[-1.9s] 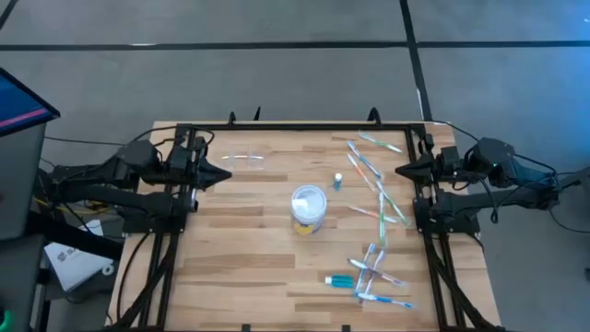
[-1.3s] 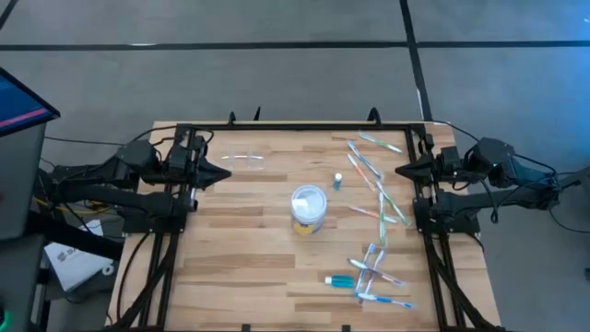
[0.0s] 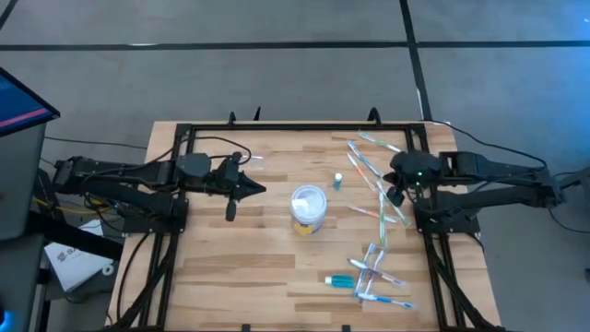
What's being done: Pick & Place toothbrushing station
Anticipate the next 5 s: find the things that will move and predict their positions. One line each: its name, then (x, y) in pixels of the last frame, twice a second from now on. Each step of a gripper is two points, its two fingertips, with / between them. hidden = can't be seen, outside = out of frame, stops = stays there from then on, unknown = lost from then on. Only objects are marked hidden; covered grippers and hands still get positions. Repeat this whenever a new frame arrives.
green and white toothbrush: (380, 142) (380, 142) (380, 142) (380, 142) (380, 142) (380, 142) (379, 144) (379, 145) (373, 146) (359, 137) (345, 137)
robot's right gripper: (384, 177)/(384, 177) (385, 164)/(385, 164) (377, 151)/(377, 151) (375, 147)/(375, 147) (371, 146)/(375, 140) (374, 141)/(378, 136) (373, 145)/(376, 140) (372, 143)/(372, 143) (366, 143)/(366, 143) (354, 132)/(354, 132) (340, 133)/(340, 133)

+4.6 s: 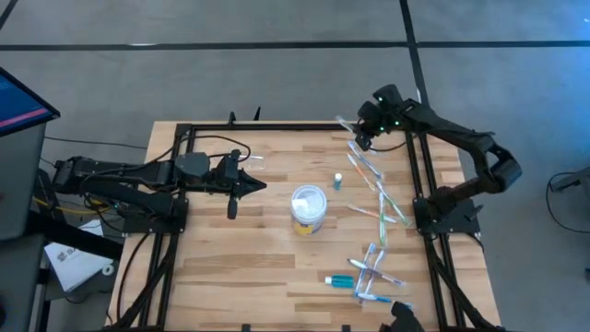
green and white toothbrush: (356, 135) (342, 137) (329, 141) (316, 145) (316, 148) (315, 151) (315, 152) (309, 156) (307, 158) (306, 159) (294, 152)
robot's left gripper: (266, 185)/(266, 185) (267, 184)/(267, 184) (268, 178)/(268, 178) (277, 167)/(277, 168) (290, 160)/(292, 169) (298, 153)/(301, 163) (303, 153)/(306, 164) (310, 154)/(313, 165) (310, 156)/(312, 162) (311, 159)/(311, 160) (299, 153)/(299, 154)
robot's right gripper: (352, 132)/(352, 132) (337, 134)/(337, 134) (324, 141)/(324, 141) (316, 148)/(316, 148) (314, 152)/(314, 152) (315, 152)/(315, 152) (313, 152)/(313, 152) (306, 156)/(306, 156) stops

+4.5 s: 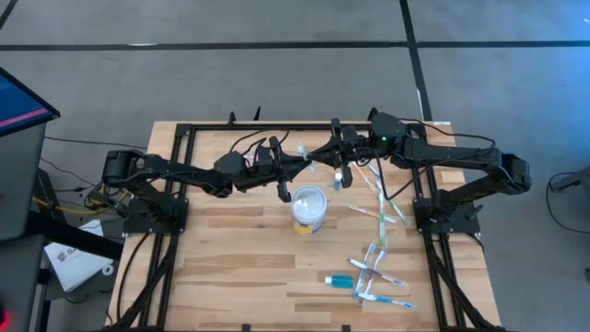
green and white toothbrush: (306, 159) (294, 152) (273, 145) (245, 139) (231, 137) (224, 135) (222, 135) (224, 140) (224, 143) stops
robot's left gripper: (311, 159)/(311, 160) (299, 153)/(299, 154) (276, 144)/(276, 144) (244, 140)/(244, 140) (230, 139)/(230, 139) (223, 134)/(223, 134) (221, 133)/(222, 134) (222, 137)/(223, 137) (223, 140)/(225, 140) stops

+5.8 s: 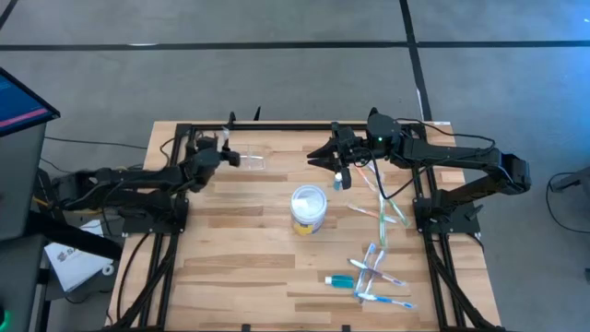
robot's left gripper: (217, 137)/(226, 139) (218, 134)/(227, 137) (236, 150)/(242, 155) (246, 171)/(250, 178) (250, 182)/(253, 190) (256, 186)/(258, 194) stops
robot's right gripper: (307, 162)/(307, 158) (307, 162)/(307, 158) (311, 170)/(310, 166) (316, 177)/(316, 173) (330, 169)/(331, 165) (348, 174)/(349, 171) (361, 166)/(363, 163) (367, 164)/(370, 162) (372, 165)/(374, 162) (367, 167)/(370, 165) (368, 165)/(373, 160)

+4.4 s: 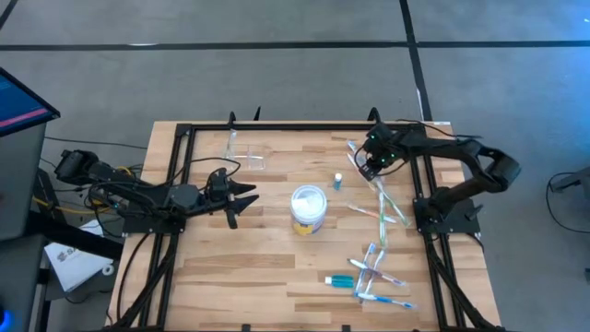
blue and white toothbrush: (364, 160) (364, 160) (364, 160) (364, 160) (361, 156) (355, 151) (341, 144) (327, 146) (317, 149) (313, 158) (312, 166)
robot's left gripper: (256, 187)/(259, 195) (256, 187)/(259, 195) (256, 187)/(259, 195) (256, 187)/(259, 195) (256, 187)/(259, 195) (256, 187)/(259, 195) (256, 185)/(258, 193) (255, 180)/(257, 188) (257, 173)/(259, 180) (271, 170)/(273, 178) (290, 165)/(292, 175)
robot's right gripper: (368, 167)/(370, 165) (368, 165)/(372, 160) (367, 167)/(371, 162) (369, 165)/(370, 165) (368, 163)/(368, 163) (361, 156)/(361, 156) (347, 151)/(347, 151) (334, 154)/(334, 154) (325, 158)/(325, 158) (321, 168)/(321, 168) (320, 175)/(320, 175)

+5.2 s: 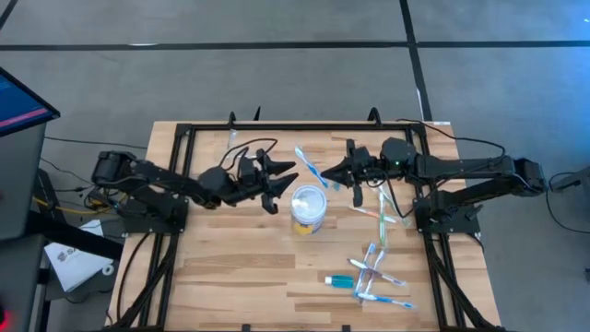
blue and white toothbrush: (312, 168) (312, 168) (312, 168) (312, 168) (310, 167) (299, 163) (282, 156) (264, 149) (247, 145) (231, 143) (221, 140)
robot's left gripper: (296, 163)/(298, 173) (304, 158)/(306, 168) (308, 155)/(311, 165) (309, 158)/(310, 161) (310, 160)/(310, 160) (297, 159)/(298, 159) (276, 146)/(276, 146) (262, 138)/(262, 138) (243, 137)/(243, 137) (227, 136)/(227, 136) (220, 132)/(220, 132)

